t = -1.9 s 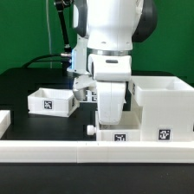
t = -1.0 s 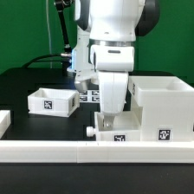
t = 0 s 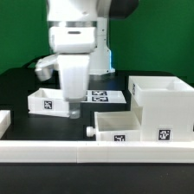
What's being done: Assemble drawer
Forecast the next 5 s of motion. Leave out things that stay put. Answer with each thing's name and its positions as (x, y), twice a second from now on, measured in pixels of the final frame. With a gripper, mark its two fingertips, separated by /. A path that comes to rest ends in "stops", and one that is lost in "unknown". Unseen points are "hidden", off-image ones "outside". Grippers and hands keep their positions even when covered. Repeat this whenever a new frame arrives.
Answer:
white drawer with knob: (116, 129) (116, 129) (116, 129) (116, 129) (118, 129) (121, 129) (127, 129) (134, 129) (140, 129) (145, 129) (154, 129)
gripper: (77, 113)/(76, 103) (66, 128)/(67, 117) (74, 137)/(74, 125) (81, 137)/(81, 126) (92, 139)/(92, 127) (94, 138)/(93, 127) (106, 139)/(103, 128) (108, 140)/(105, 128) (116, 140)/(113, 128) (118, 141)/(113, 129) (128, 140)/(122, 128)

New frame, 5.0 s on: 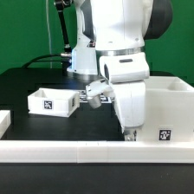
gripper: (128, 140)/(122, 128) (112, 140)/(107, 128) (78, 111)/(81, 103) (74, 103)/(79, 95) (59, 102)/(77, 96) (55, 99)/(80, 95) (53, 96)/(81, 94) (56, 94)/(83, 94) (60, 95)/(87, 95) (58, 100)/(82, 101) (62, 105)/(86, 106)

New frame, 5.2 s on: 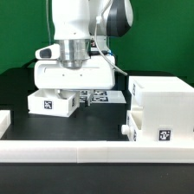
white drawer with knob: (54, 102) (54, 102) (64, 99) (72, 95) (73, 98) (81, 101) (92, 103) (96, 104) (97, 104) (99, 107) (99, 108)
gripper: (64, 105)/(86, 106) (72, 105)/(76, 106) (82, 102)/(83, 102) (94, 94)/(96, 94) (90, 95)/(92, 95) (91, 99)/(92, 99) (89, 100)/(90, 100) (91, 101)/(91, 101) (93, 101)/(93, 101) (92, 102)/(92, 101) (92, 103)/(93, 103)

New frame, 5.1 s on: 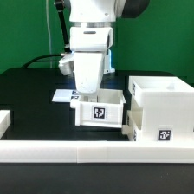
white drawer with knob: (99, 108) (104, 109) (108, 109) (109, 109) (108, 110) (110, 109) (110, 110) (110, 110) (111, 109) (106, 110) (99, 110)
gripper: (92, 104)/(93, 103) (94, 105)/(94, 104) (97, 105)/(97, 105) (98, 106)/(98, 105) (98, 106)/(98, 105) (98, 105)/(98, 104) (98, 106)/(98, 105) (98, 105)/(98, 104) (98, 105)/(98, 104) (94, 105)/(93, 104) (89, 105)/(89, 105)

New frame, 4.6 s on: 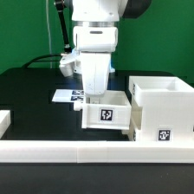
white drawer with knob: (105, 110) (99, 110) (95, 109) (101, 109) (108, 110) (112, 110) (114, 110) stops
gripper: (93, 105)/(93, 104) (88, 105)/(88, 105) (85, 105)/(85, 104) (90, 105)/(90, 104) (100, 106)/(100, 105) (100, 106)/(100, 105) (103, 106)/(103, 106) (103, 106)/(103, 106) (104, 106)/(104, 106) (102, 106)/(102, 105) (102, 106)/(102, 106)

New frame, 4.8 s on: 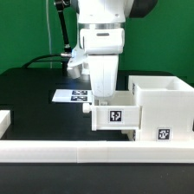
gripper: (102, 106)/(102, 106) (104, 106)/(104, 106) (103, 107)/(103, 106) (101, 108)/(101, 107) (101, 108)/(100, 107) (101, 108)/(100, 108) (104, 107)/(104, 107) (107, 109)/(107, 108) (106, 109)/(106, 109) (106, 109)/(106, 109) (104, 110)/(104, 109)

